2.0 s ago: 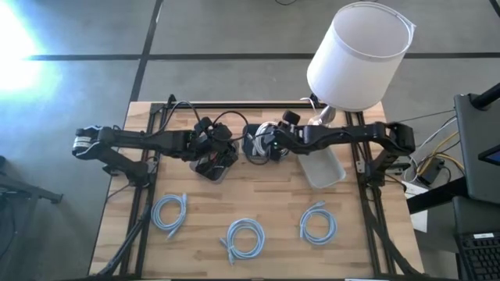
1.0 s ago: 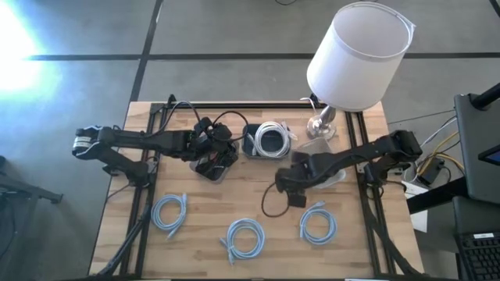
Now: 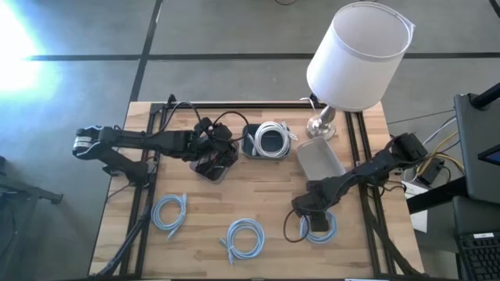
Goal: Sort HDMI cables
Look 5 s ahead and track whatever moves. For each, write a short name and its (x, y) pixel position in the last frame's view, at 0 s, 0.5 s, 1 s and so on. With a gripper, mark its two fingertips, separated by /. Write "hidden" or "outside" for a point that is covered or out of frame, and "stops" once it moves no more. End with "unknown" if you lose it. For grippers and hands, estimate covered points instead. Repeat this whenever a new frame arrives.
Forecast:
coiled blue cable: (318, 225) (315, 226) (309, 224) (307, 200) (309, 168) (319, 158) (321, 160) stops
robot's left gripper: (229, 132)/(233, 138) (229, 132)/(233, 138) (229, 132)/(233, 138) (229, 132)/(233, 138) (229, 132)/(233, 138) (229, 132)/(233, 138) (229, 132)/(233, 138) (229, 132)/(233, 138) (232, 138)/(236, 144) (231, 145)/(235, 151) (230, 146)/(234, 152)
robot's right gripper: (313, 216)/(313, 209) (311, 214)/(311, 213) (305, 216)/(305, 216) (309, 188)/(309, 188) (321, 153)/(321, 153) (332, 151)/(332, 151) (330, 154)/(333, 152) (311, 153)/(315, 150) (280, 179)/(282, 174) (263, 206)/(264, 200) (246, 227)/(247, 220)

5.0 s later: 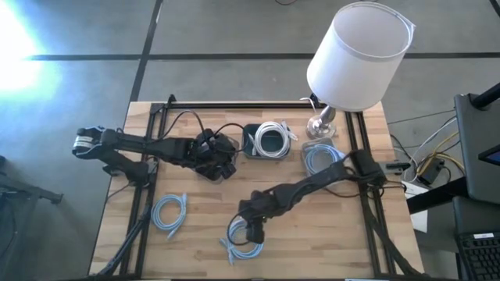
coiled blue cable: (245, 240) (245, 237) (245, 234) (248, 231) (253, 226) (258, 222) (289, 179) (312, 158) (320, 156) (322, 157) (323, 160)
robot's right gripper: (246, 227)/(247, 220) (246, 224)/(247, 217) (246, 221)/(247, 214) (246, 213)/(246, 208) (247, 212)/(247, 211) (260, 205)/(260, 204) (306, 160)/(306, 160) (329, 148)/(330, 148) (337, 148)/(337, 148) (337, 145)/(337, 144) (341, 148)/(341, 148)

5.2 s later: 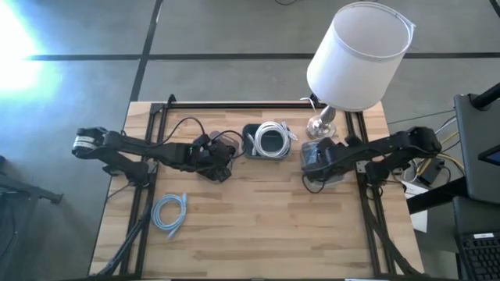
coiled blue cable: (170, 214) (170, 214) (170, 214) (170, 214) (170, 214) (170, 214) (170, 214) (171, 214) (172, 214) (174, 213) (182, 210)
robot's left gripper: (225, 152)/(229, 157) (225, 152)/(229, 157) (230, 160)/(233, 166) (204, 185)/(207, 191) (179, 207)/(183, 211) (185, 216)/(189, 220) (182, 213)/(186, 216) (185, 216)/(189, 218) (180, 214)/(184, 217) (185, 217)/(189, 220) (193, 218)/(195, 219)
robot's right gripper: (337, 149)/(337, 148) (333, 154)/(337, 151) (323, 151)/(329, 146) (276, 163)/(280, 157) (272, 172)/(275, 166) stops

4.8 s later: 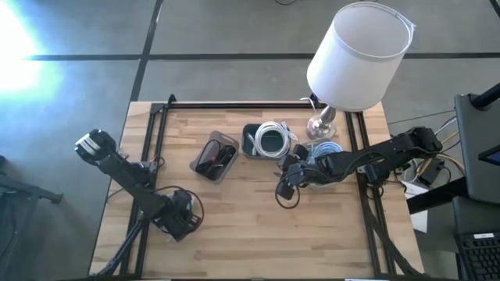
coiled blue cable: (176, 212) (191, 205) (209, 194) (226, 184) (243, 175) (246, 175) (247, 174) (248, 173) stops
robot's left gripper: (187, 216)/(191, 218) (202, 215)/(203, 216) (217, 205)/(218, 206) (234, 198)/(235, 199) (246, 190)/(246, 192) (248, 190)/(248, 192) (247, 193)/(247, 195) (245, 188)/(245, 189) (252, 188)/(252, 190) stops
robot's right gripper: (274, 173)/(277, 167) (265, 177)/(266, 172) (265, 180)/(267, 177) (261, 177)/(262, 174) stops

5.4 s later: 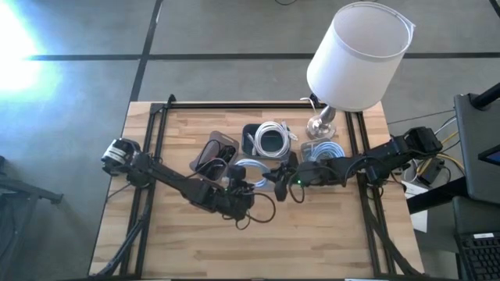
coiled blue cable: (252, 173) (255, 171) (287, 153) (310, 148) (320, 148) (321, 153) (323, 158) (326, 163) stops
robot's left gripper: (253, 184)/(253, 187) (250, 184)/(250, 186) (245, 184)/(245, 187) (244, 184)/(245, 187) (244, 184)/(245, 187) (244, 184)/(245, 187) (244, 184)/(245, 187) (244, 184)/(245, 187) (244, 184)/(245, 187) (244, 184)/(244, 187) (220, 163)/(222, 165)
robot's right gripper: (263, 174)/(264, 173) (267, 173)/(268, 172) (293, 157)/(294, 156) (323, 151)/(324, 151) (333, 150)/(334, 149) (329, 162)/(330, 161) (341, 167)/(346, 165) (337, 170)/(342, 168) (332, 172)/(338, 168) (336, 162)/(342, 158) (330, 157)/(335, 153)

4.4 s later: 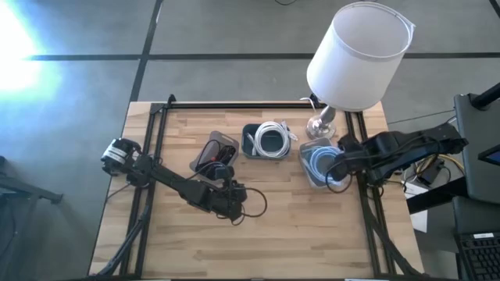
robot's left gripper: (244, 184)/(245, 187) (229, 169)/(230, 172) (201, 156)/(201, 159) (189, 152)/(190, 154) (182, 148)/(183, 150) (186, 145)/(187, 147) (190, 149)/(191, 151) (194, 155)/(195, 158) (198, 158)/(199, 160) stops
robot's right gripper: (338, 164)/(344, 160) (331, 160)/(336, 156) (312, 166)/(314, 160) (314, 171)/(313, 164) (316, 171)/(315, 164) (315, 164)/(315, 157) (314, 169)/(314, 164) (316, 174)/(315, 167) stops

